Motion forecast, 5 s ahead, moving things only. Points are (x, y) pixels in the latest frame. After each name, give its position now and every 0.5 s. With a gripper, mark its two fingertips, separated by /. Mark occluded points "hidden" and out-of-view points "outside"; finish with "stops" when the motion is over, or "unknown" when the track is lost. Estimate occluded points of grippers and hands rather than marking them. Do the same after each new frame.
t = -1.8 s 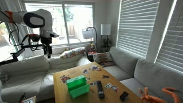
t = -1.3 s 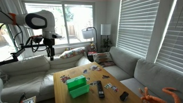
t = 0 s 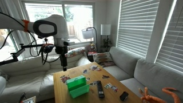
green plastic hinged box: (78, 86) (78, 86) (78, 86) (78, 86) (78, 86) (78, 86) (78, 86) (78, 86) (77, 85) (77, 85) (76, 83)
gripper: (65, 71)/(63, 66) (75, 77)/(71, 71) (81, 85)/(76, 78) (84, 86)/(79, 79) (84, 87)/(80, 79) (83, 88)/(79, 80) (83, 88)/(80, 80) (83, 87)/(81, 81) (83, 85)/(81, 82) (83, 85)/(81, 81) (82, 82)/(82, 82)

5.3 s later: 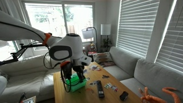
green plastic hinged box: (76, 82) (75, 81) (75, 80) (75, 80) stops
gripper: (82, 82)/(82, 82) (83, 83)/(80, 79) (84, 80)/(79, 74) (82, 76)/(77, 70) (80, 78)/(76, 72) (81, 78)/(76, 72) (82, 79)/(76, 73) (82, 79)/(76, 74) (81, 79)/(78, 75) stops

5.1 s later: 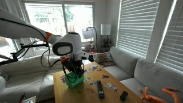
green plastic hinged box: (74, 79) (73, 78) (72, 77) (71, 76) (71, 76) (71, 76) (71, 76) (71, 76) (70, 75) stops
gripper: (81, 78)/(78, 75) (80, 77)/(79, 76) (82, 78)/(77, 74) (82, 77)/(77, 71) (78, 73)/(73, 68) (77, 73)/(72, 68) (77, 74)/(72, 68) (76, 73)/(71, 68) (76, 72)/(71, 68) (76, 72)/(72, 69) (76, 71)/(71, 67)

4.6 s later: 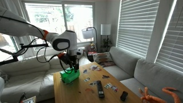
green plastic hinged box: (70, 75) (70, 75) (70, 75) (70, 75) (72, 77) (73, 78) (76, 80) (77, 81) stops
gripper: (76, 72)/(72, 68) (76, 70)/(70, 66) (73, 69)/(68, 65) (73, 71)/(68, 67) (72, 71)/(70, 69) (73, 71)/(71, 70) (75, 72)/(75, 72) (77, 73)/(76, 73) (79, 71)/(76, 69) (80, 73)/(74, 69) (81, 78)/(75, 72)

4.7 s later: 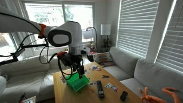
gripper: (81, 78)/(75, 72) (81, 81)/(75, 73) (83, 88)/(76, 79) (85, 90)/(78, 80) (86, 89)/(81, 83) (86, 89)/(81, 80) (82, 87)/(77, 77) (81, 88)/(77, 77) (83, 85)/(78, 74) (83, 88)/(79, 76) (81, 93)/(77, 80)

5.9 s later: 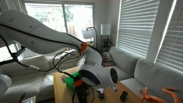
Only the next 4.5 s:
green plastic hinged box: (77, 81) (77, 81) (77, 80) (76, 79) stops
gripper: (79, 93)/(76, 81) (80, 92)/(77, 80) (81, 89)/(78, 77) (81, 86)/(78, 74) (81, 83)/(77, 72) (81, 82)/(77, 72) (81, 82)/(77, 71) (81, 82)/(76, 71) (81, 81)/(76, 70) (81, 80)/(76, 70)

